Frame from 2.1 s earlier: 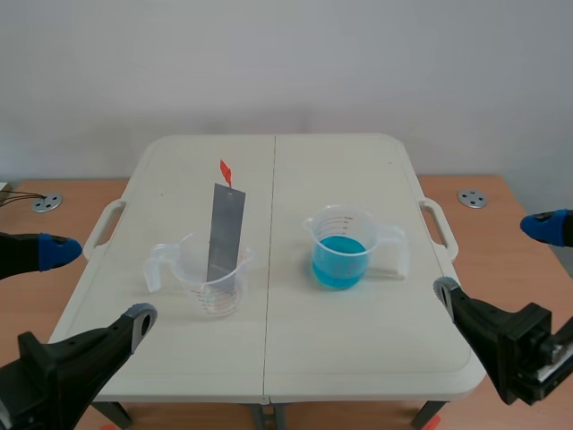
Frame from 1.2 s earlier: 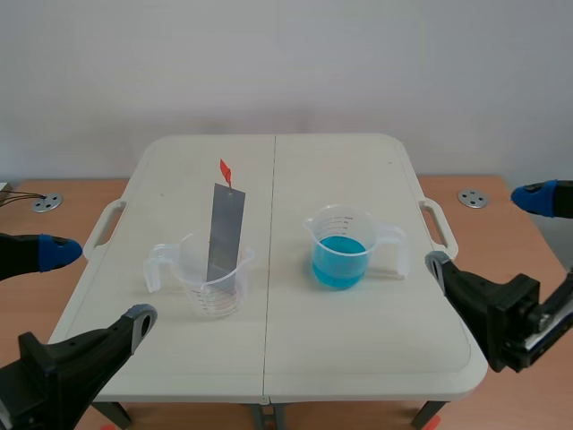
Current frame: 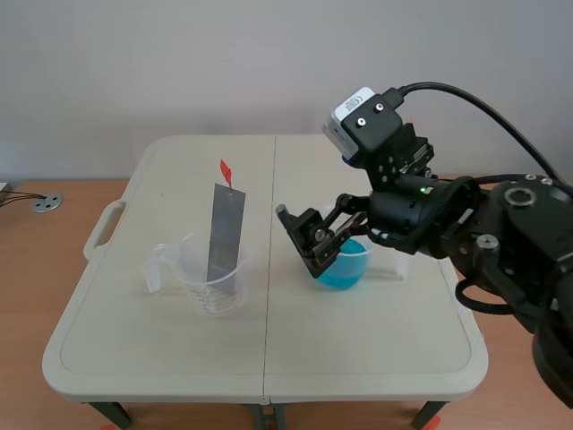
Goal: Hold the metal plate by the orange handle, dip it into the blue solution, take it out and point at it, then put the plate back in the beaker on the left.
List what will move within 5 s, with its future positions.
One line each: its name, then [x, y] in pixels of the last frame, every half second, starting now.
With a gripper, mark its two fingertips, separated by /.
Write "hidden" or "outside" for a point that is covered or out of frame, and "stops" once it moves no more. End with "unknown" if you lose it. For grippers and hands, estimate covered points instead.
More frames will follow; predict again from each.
metal plate with orange handle: [226, 234] [226, 234] [226, 234] [226, 234] [224, 234] [217, 233] [207, 235] [197, 241] [201, 209] [209, 167] [276, 126]
robot's right gripper: [287, 206]/[348, 160] [224, 214]/[281, 168] [190, 205]/[250, 161] [201, 189]/[241, 162] [213, 181]/[230, 169] [216, 169]/[217, 168] [199, 180]/[200, 179] [184, 179]/[185, 178] [183, 140]/[184, 139] [194, 85]/[195, 84] [258, 26]/[259, 24]

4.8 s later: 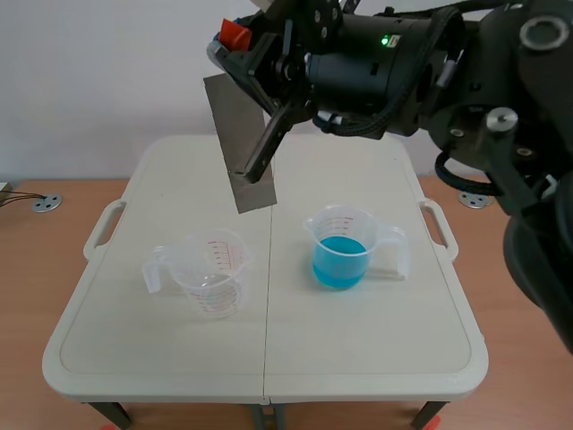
metal plate with orange handle: [242, 133] [329, 116] [368, 116] [365, 126] [366, 109] [366, 113] [365, 114] [365, 114] [365, 114] [365, 116] [364, 130]
robot's left gripper: outside outside outside [118, 199]/[118, 199] [224, 185]/[224, 185] [283, 191]/[283, 191] [301, 181]/[301, 181] [315, 188]/[315, 188] [271, 197]/[271, 197] [150, 220]/[150, 220] [31, 321]/[31, 321]
robot's right gripper: [223, 45]/[224, 43] [325, 25]/[326, 24] [374, 25]/[376, 24] [373, 38]/[374, 37] [374, 21]/[376, 20] [375, 24]/[376, 23] [375, 24]/[376, 23] [375, 24]/[376, 23] [375, 24]/[376, 23] [375, 24]/[376, 23] [374, 50]/[375, 48]

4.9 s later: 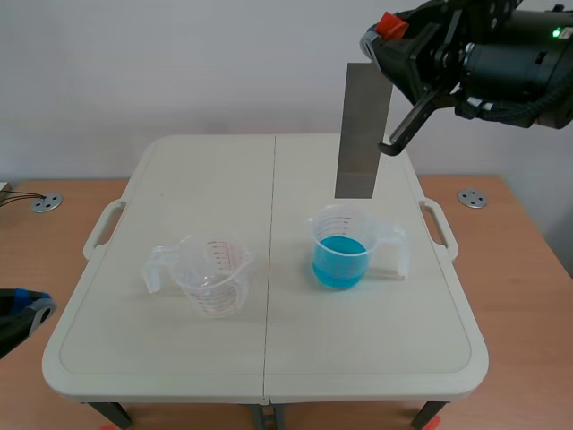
metal plate with orange handle: [364, 123] [363, 158] [355, 195] [343, 221] [341, 224] [341, 224] [341, 224] [341, 224] [341, 224] [342, 214] [347, 184]
robot's left gripper: [50, 300]/[50, 300] outside outside outside stops
robot's right gripper: [374, 34]/[376, 33] [373, 85]/[374, 84] [360, 138]/[361, 137] [345, 168]/[346, 167] [343, 169]/[344, 168] [343, 169]/[344, 168] [343, 169]/[344, 168] [343, 169]/[344, 168] [343, 168]/[344, 168] [345, 162]/[346, 161] [363, 111]/[364, 110]

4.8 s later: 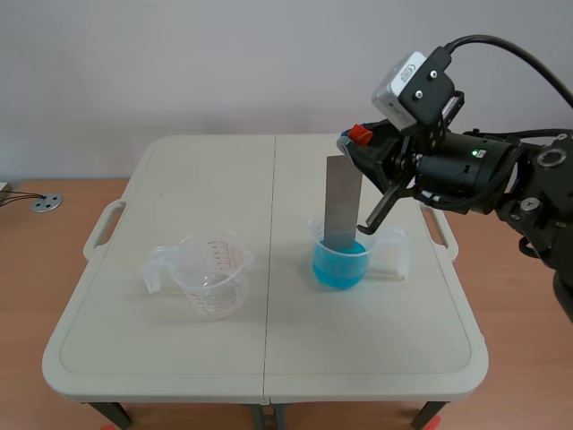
metal plate with orange handle: [343, 198] [354, 162] [365, 126] [360, 119] [355, 112] [355, 113] [355, 113] [347, 111] [313, 112] [279, 112] [246, 117]
robot's left gripper: outside outside [19, 284]/[19, 284] [150, 190]/[150, 190] [254, 184]/[254, 184] [294, 183]/[294, 183] [294, 183]/[294, 183] [253, 195]/[253, 195] [142, 221]/[142, 221] [48, 322]/[48, 322] outside
robot's right gripper: [347, 138]/[348, 137] [372, 72]/[373, 71] [372, 51]/[373, 49] [371, 16]/[372, 15] [367, 21]/[368, 20] [366, 26]/[367, 25] [366, 26]/[367, 25] [366, 24]/[367, 22] [351, 29]/[352, 28] [302, 29]/[303, 27] [217, 18]/[218, 16]

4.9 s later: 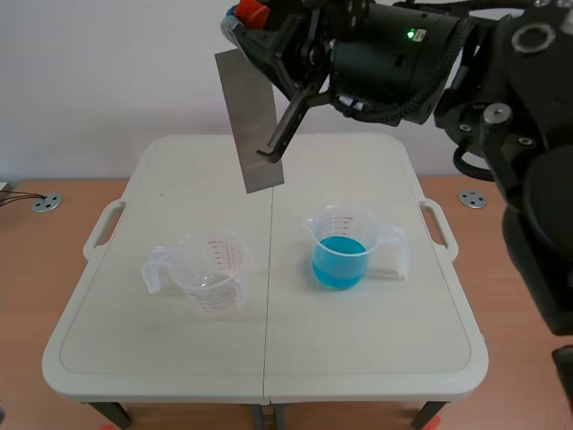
metal plate with orange handle: [252, 113] [222, 133] [191, 153] [170, 174] [182, 196] [194, 218] [206, 239] [209, 252] [213, 238] stops
robot's left gripper: outside outside outside outside outside outside outside outside outside outside outside/[63, 371]
robot's right gripper: [236, 18]/[237, 16] [156, 17]/[157, 15] [141, 66]/[142, 64] [142, 93]/[142, 91] [154, 126]/[155, 125] [174, 157]/[175, 156] [188, 178]/[189, 177] [195, 195]/[196, 194] [178, 221]/[213, 171] [191, 206]/[246, 146] [246, 192]/[313, 129]

